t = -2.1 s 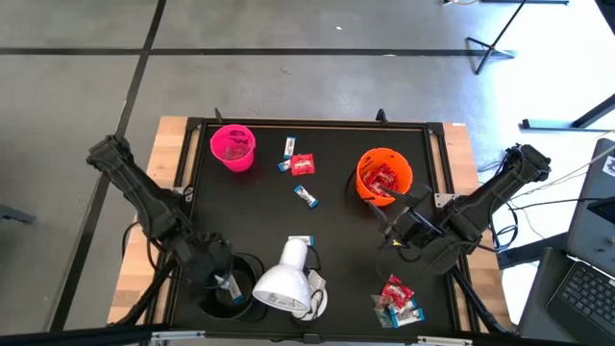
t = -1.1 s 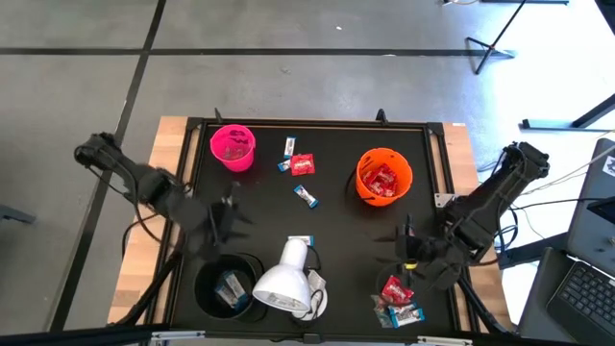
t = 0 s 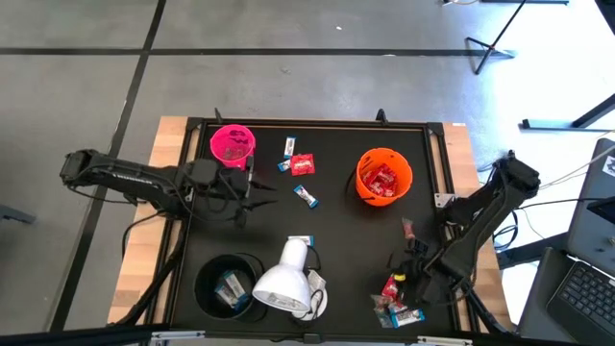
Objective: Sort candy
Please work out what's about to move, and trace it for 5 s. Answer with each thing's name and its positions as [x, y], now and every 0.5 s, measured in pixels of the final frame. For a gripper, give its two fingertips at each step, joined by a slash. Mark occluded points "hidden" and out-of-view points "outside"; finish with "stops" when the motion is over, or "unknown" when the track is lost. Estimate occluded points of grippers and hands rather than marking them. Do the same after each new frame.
red candy packet: [397, 291] [397, 291] [395, 290] [397, 284] [399, 283] [401, 281] [401, 280] [401, 279] stops
right gripper: [389, 289]/[393, 271] [392, 300]/[395, 280] [396, 296]/[397, 284] [398, 288]/[398, 283] [399, 286]/[399, 281] [400, 284]/[400, 279] [401, 282]/[401, 277] stops

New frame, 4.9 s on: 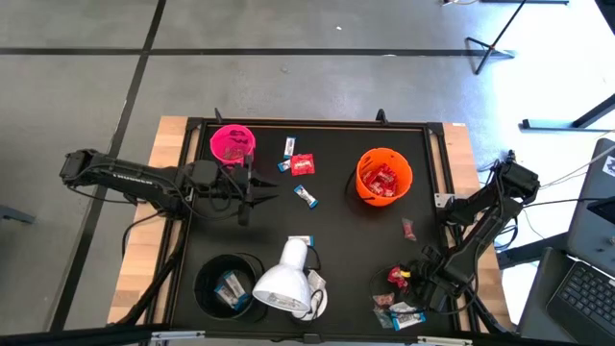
red candy packet: [398, 277] [395, 275] [391, 273] [386, 268] [380, 261] [373, 255] [368, 243] [363, 230] stops
right gripper: [399, 279]/[400, 274] [396, 277]/[397, 272] [392, 275]/[394, 271] [388, 269]/[390, 266] [382, 262]/[384, 258] [376, 254]/[378, 251] [371, 242]/[372, 239] [366, 230]/[368, 227] stops

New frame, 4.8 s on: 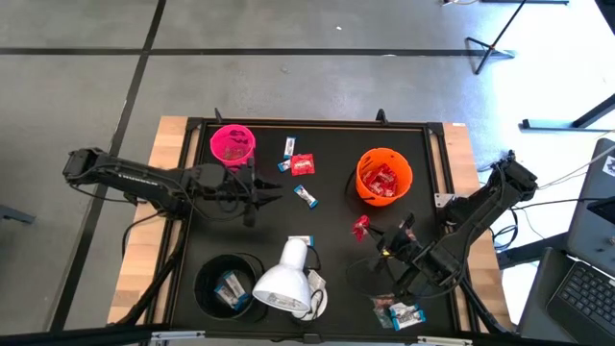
red candy packet: [361, 228] [359, 224] [359, 228] [342, 236] [369, 196] [377, 182] [380, 182] stops
right gripper: [364, 228]/[366, 225] [362, 225]/[364, 222] [362, 228]/[364, 225] [346, 235]/[347, 233] [372, 194]/[373, 190] [382, 181]/[383, 175] [383, 185]/[386, 173] [388, 195]/[391, 179] [392, 231]/[394, 213] [396, 239]/[398, 221] [400, 239]/[402, 221]

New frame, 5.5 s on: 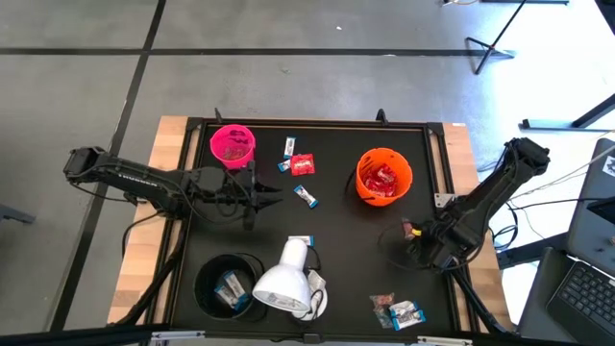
pink candy in clear wrapper: [408, 229] [408, 229] [408, 229] [408, 228] [407, 226] [403, 223] hidden hidden hidden [338, 203] [334, 175]
left gripper: [283, 190]/[283, 200] [283, 189]/[283, 199] [283, 189]/[283, 199] [283, 189]/[283, 199] [283, 189]/[283, 199] [283, 189]/[283, 199] [283, 190]/[283, 200] [283, 191]/[283, 202] [285, 192]/[284, 204] [295, 187]/[295, 201] [320, 172]/[320, 189]
right gripper: [405, 238]/[406, 221] [406, 237]/[407, 223] [407, 233]/[408, 226] [407, 232]/[408, 228] [407, 230]/[408, 226] [402, 227]/[403, 223] [396, 229]/[397, 225] [377, 227]/[378, 224] [355, 225]/[356, 222] [339, 212]/[341, 209] [334, 185]/[336, 183]

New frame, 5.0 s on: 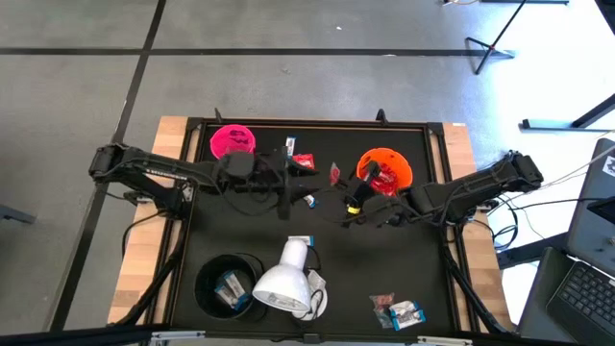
pink candy in clear wrapper: [334, 175] [327, 176] [323, 175] [322, 175] [296, 159] hidden hidden hidden hidden hidden hidden
left gripper: [320, 172]/[320, 189] [323, 170]/[324, 185] [325, 170]/[326, 181] [325, 174]/[326, 179] [298, 156]/[298, 160] [256, 148]/[254, 151] [239, 145]/[233, 151] [243, 144]/[232, 154] [254, 149]/[246, 162] [269, 159]/[267, 172] [272, 161]/[270, 175]
right gripper: [334, 185]/[336, 183] [326, 185]/[329, 183] [322, 185]/[325, 182] [319, 190]/[327, 181] [328, 198]/[343, 184] [338, 208]/[354, 193] [340, 220]/[354, 203] [344, 231]/[356, 213] [364, 263]/[371, 244] [390, 309]/[392, 287] [393, 314]/[395, 291]

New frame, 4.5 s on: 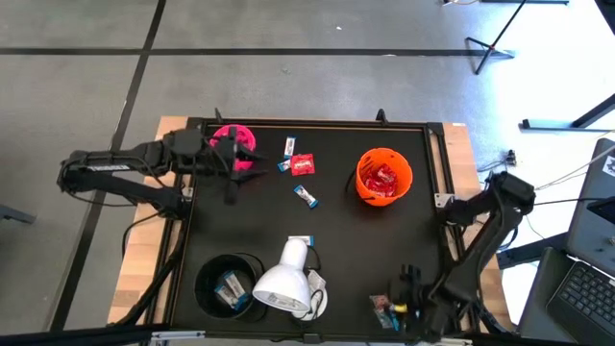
blue and white candy bar: [403, 309] hidden hidden hidden [408, 289] [408, 287] [409, 282] [401, 268] [388, 241] [363, 207] [337, 185]
blue and white candy bar: [409, 320] hidden hidden hidden [408, 291] [408, 289] stops
left gripper: [269, 159]/[267, 172] [272, 161]/[270, 175] [276, 163]/[274, 177] [278, 164]/[276, 179] [278, 164]/[276, 179] [278, 164]/[276, 179] [277, 166]/[276, 181] [278, 168]/[277, 182] [284, 161]/[283, 176] [305, 168]/[303, 183] [322, 175]/[321, 189]
right gripper: [390, 309]/[392, 287] [393, 314]/[395, 291] [397, 318]/[399, 295] [400, 317]/[401, 298] [401, 298]/[402, 290] [402, 290]/[403, 284] [404, 284]/[405, 279] [398, 269]/[399, 265] [385, 241]/[387, 237] [360, 207]/[362, 203] [334, 185]/[337, 182]

